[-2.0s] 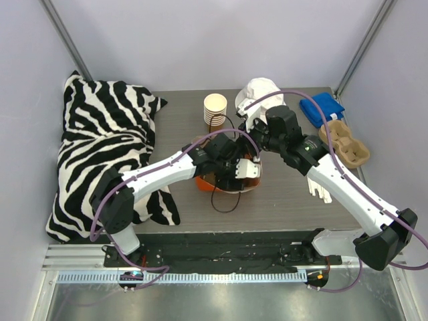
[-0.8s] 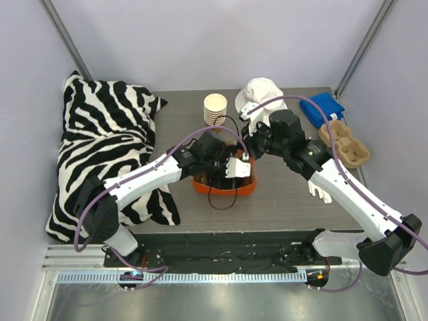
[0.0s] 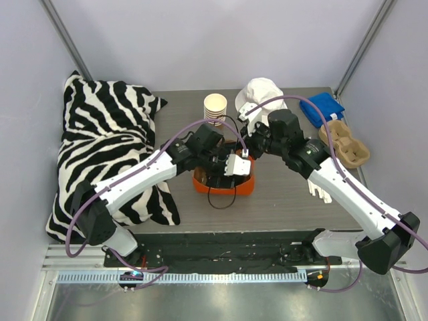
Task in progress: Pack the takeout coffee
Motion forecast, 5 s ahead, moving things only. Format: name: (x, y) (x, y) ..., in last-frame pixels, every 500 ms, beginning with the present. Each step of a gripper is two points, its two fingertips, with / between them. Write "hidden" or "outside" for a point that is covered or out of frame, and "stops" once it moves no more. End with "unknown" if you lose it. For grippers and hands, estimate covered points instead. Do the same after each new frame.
orange paper bag: (223, 169) (223, 171) (223, 169) (224, 157) (225, 149) stops
robot's left gripper: (231, 161)/(228, 185) (231, 156)/(227, 182) (228, 142)/(227, 168) (217, 123)/(224, 149) (199, 107)/(215, 125) (182, 97)/(202, 105) (173, 99)/(193, 101) (162, 114)/(181, 111) (162, 120)/(181, 117) (163, 121)/(181, 119) (163, 118)/(181, 115)
robot's right gripper: (239, 144)/(239, 144) (239, 143)/(239, 143) (240, 140)/(240, 140) (244, 133)/(244, 133) (245, 126)/(245, 126) (241, 124)/(247, 119) (242, 103)/(259, 92) (315, 126)/(328, 125) (324, 158)/(330, 158) (315, 145)/(320, 145) (308, 139)/(314, 138)

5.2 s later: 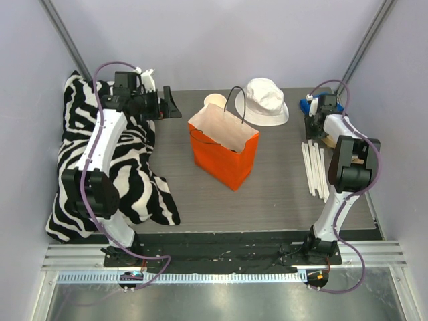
white wrapped straw: (313, 165) (312, 164) (312, 164) (308, 163) (307, 162) (307, 162) (307, 162) (307, 160) (309, 151) (275, 107) (232, 79)
robot's left gripper: (163, 117)/(181, 115) (163, 117)/(181, 114) (162, 116)/(181, 114) (163, 116)/(181, 114) (163, 118)/(181, 117) (163, 124)/(181, 123) (166, 127)/(183, 126) (166, 128)/(183, 126) (163, 128)/(181, 128) stops
robot's right gripper: (308, 139)/(314, 138) (308, 140)/(311, 140) (307, 138)/(308, 138) (314, 114)/(315, 114) (292, 133)/(299, 132) (290, 138)/(299, 136) (294, 142)/(302, 140) (294, 141)/(294, 141) (296, 121)/(296, 121) (291, 38)/(291, 38) (215, 44)/(215, 44)

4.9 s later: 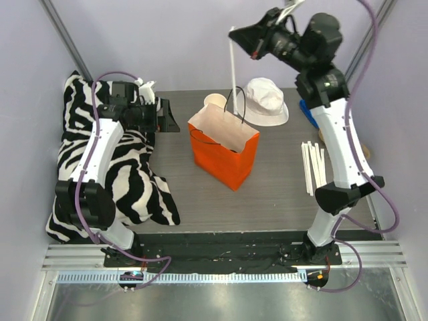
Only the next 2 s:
white wrapped straw: (233, 71) (227, 118) (225, 136) (221, 137) (221, 137)
robot's left gripper: (161, 129)/(179, 129) (161, 131)/(179, 131) (161, 132)/(179, 132) (160, 130)/(177, 132) (154, 149)/(174, 156)
robot's right gripper: (230, 33)/(230, 33) (206, 88)/(206, 88) (210, 108)/(215, 105) (214, 83)/(226, 76) (277, 104)/(301, 99)

